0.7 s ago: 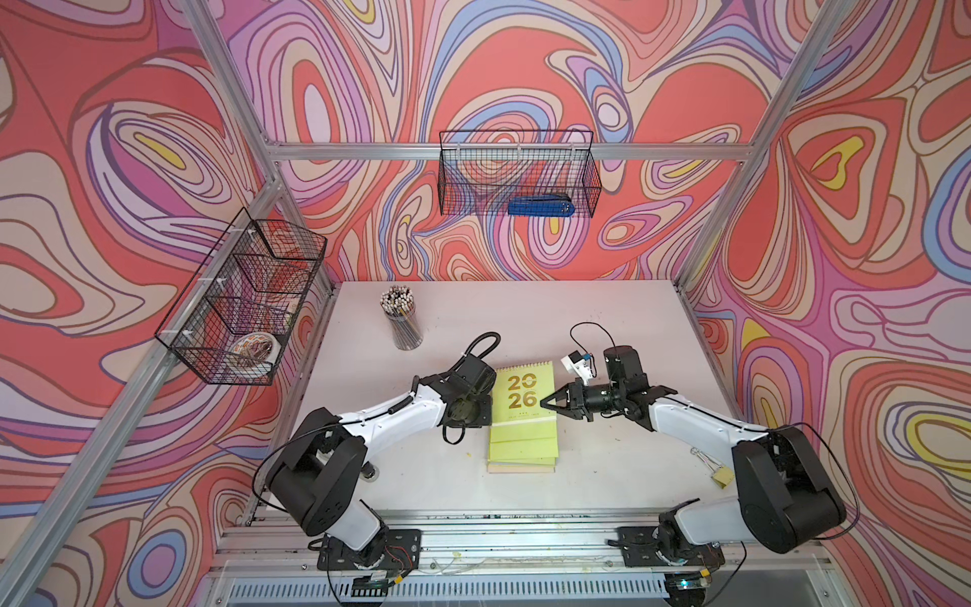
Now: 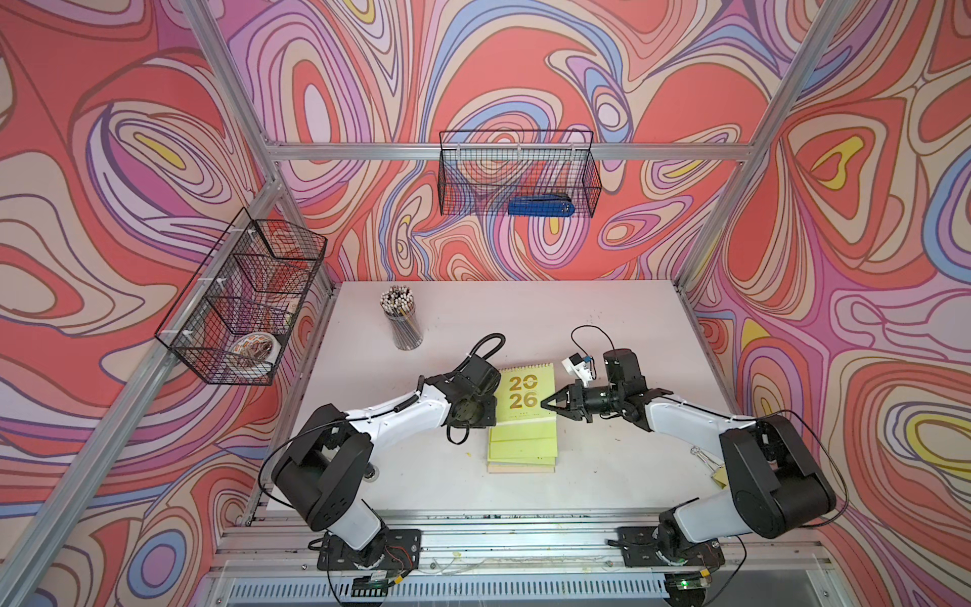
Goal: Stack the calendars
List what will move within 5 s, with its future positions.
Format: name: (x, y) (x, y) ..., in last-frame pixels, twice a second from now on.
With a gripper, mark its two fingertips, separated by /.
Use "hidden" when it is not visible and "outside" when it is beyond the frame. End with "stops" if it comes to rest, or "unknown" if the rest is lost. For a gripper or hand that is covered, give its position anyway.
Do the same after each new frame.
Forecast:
robot's left gripper: (486, 418)/(486, 418) (487, 418)/(487, 418) (487, 418)/(488, 418) (486, 418)/(487, 418) (484, 416)/(484, 416) (485, 416)/(485, 416) (485, 417)/(485, 417) (483, 417)/(483, 417) (417, 376)/(456, 374) (362, 369)/(402, 364) (375, 383)/(412, 383)
robot's right gripper: (542, 405)/(543, 406) (542, 405)/(543, 407) (542, 406)/(546, 411) (540, 402)/(550, 411) (550, 401)/(566, 412) (570, 403)/(593, 413) (557, 407)/(581, 413) (557, 407)/(584, 413) (588, 366)/(626, 373) (617, 363)/(655, 369) (623, 353)/(660, 360)

